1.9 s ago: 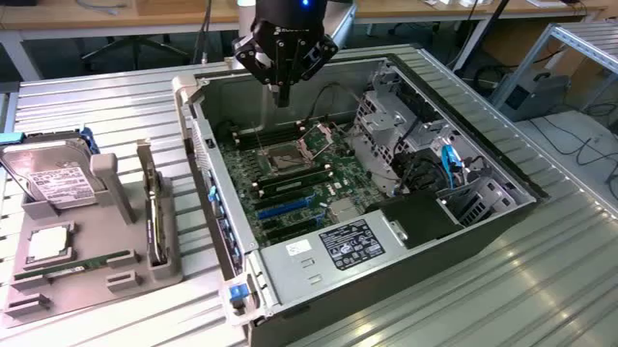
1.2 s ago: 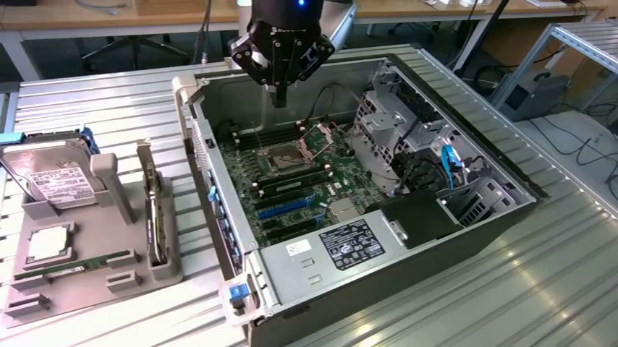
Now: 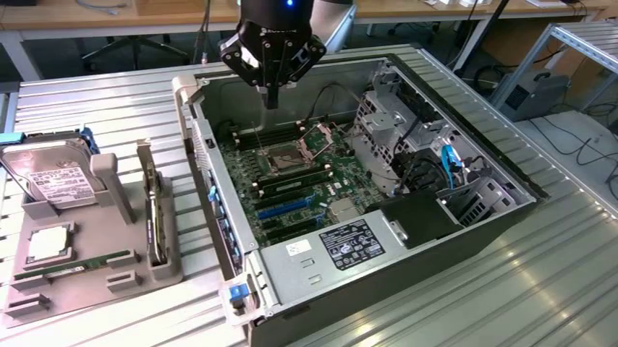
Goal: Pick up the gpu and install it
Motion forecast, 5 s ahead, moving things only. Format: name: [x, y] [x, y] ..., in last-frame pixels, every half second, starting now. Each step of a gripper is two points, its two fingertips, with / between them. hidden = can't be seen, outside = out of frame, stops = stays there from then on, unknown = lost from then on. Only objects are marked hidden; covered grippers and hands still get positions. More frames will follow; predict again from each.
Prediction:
gripper: [271, 104]/[270, 104] [270, 104]/[269, 104] [268, 105]/[268, 105] [267, 105]/[267, 105] [266, 105]/[265, 105] [264, 105]/[264, 105] [263, 106]/[263, 106] [262, 106]/[261, 106] [261, 106]/[260, 106] stops

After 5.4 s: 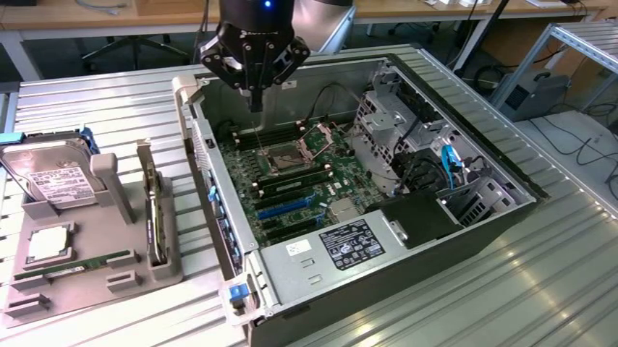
gripper: [255, 107]/[255, 107] [253, 108]/[253, 108] [252, 108]/[252, 108] [250, 108]/[250, 108] [249, 108]/[249, 108] [248, 109]/[247, 109] [246, 109]/[246, 109] [245, 109]/[244, 109] stops

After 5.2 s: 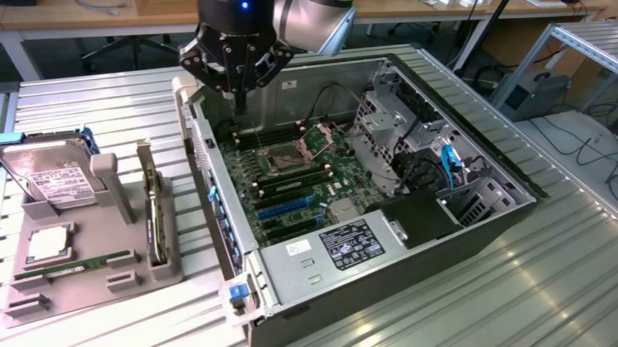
gripper: [240, 110]/[239, 110] [238, 110]/[238, 110] [237, 111]/[237, 111] [236, 111]/[235, 111] [234, 111]/[234, 111] [233, 111]/[232, 111] [232, 111]/[231, 111] stops

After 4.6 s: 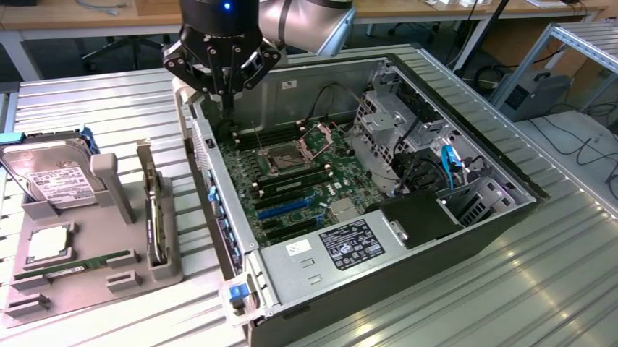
gripper: [228, 112]/[227, 112] [227, 112]/[226, 112] [226, 113]/[226, 113] [225, 113]/[225, 113] [224, 113]/[224, 113] [223, 113]/[223, 113] [221, 114]/[221, 114] [219, 114]/[218, 114] [216, 114]/[216, 115] stops

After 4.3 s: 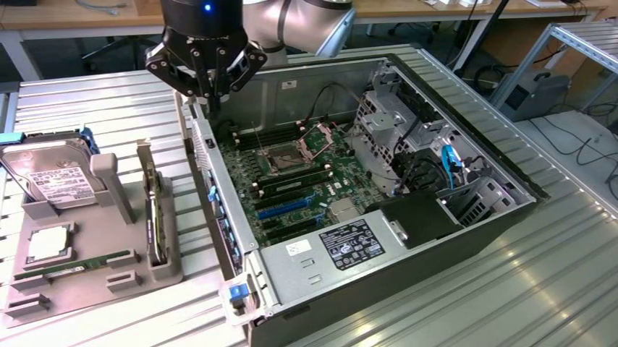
gripper: [215, 115]/[215, 115] [213, 115]/[213, 115] [212, 115]/[211, 115] [210, 116]/[210, 116] [209, 116]/[208, 116] [207, 116]/[207, 116] [206, 117]/[205, 117] [204, 117]/[204, 117] stops

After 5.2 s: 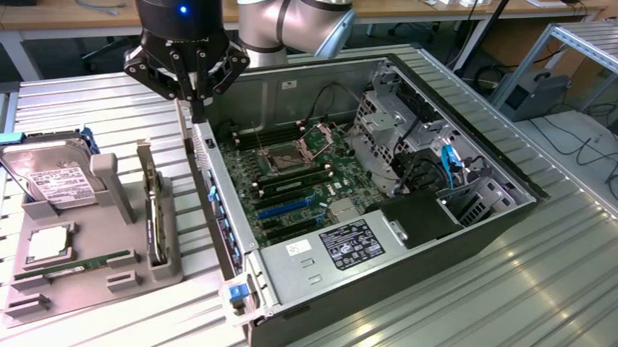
gripper: [199, 118]/[199, 118] [198, 118]/[197, 118] [196, 119]/[195, 119] [194, 119]/[193, 119] [192, 120]/[192, 120] [190, 120]/[190, 120] [189, 120]/[188, 120] [187, 121]/[187, 121] stops

